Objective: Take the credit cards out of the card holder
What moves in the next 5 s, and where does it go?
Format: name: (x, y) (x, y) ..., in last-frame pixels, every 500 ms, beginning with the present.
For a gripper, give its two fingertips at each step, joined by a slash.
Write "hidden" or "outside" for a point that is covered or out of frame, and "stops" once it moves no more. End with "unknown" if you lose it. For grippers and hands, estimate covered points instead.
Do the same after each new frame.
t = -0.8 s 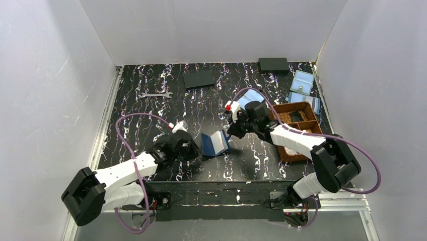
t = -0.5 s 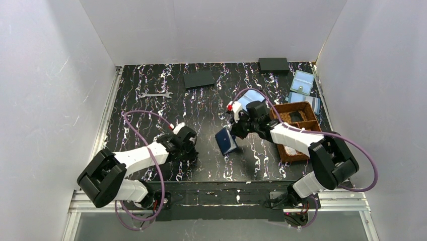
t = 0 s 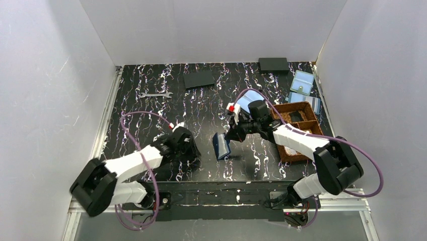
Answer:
left gripper: (199, 159)/(201, 154) (204, 153)/(210, 147) (211, 158)/(208, 148) (212, 155)/(210, 146) (213, 153)/(213, 144) (214, 150)/(215, 142) (215, 147)/(217, 140) (217, 145)/(219, 138) (218, 142)/(221, 136) (219, 139)/(224, 134) (220, 138)/(225, 132)
right gripper: (225, 136)/(228, 138) (221, 136)/(224, 138) (232, 132)/(235, 134) (233, 133)/(235, 135) (233, 134)/(236, 136) (234, 134)/(237, 137) (234, 135)/(237, 138) (235, 136)/(238, 139) stops

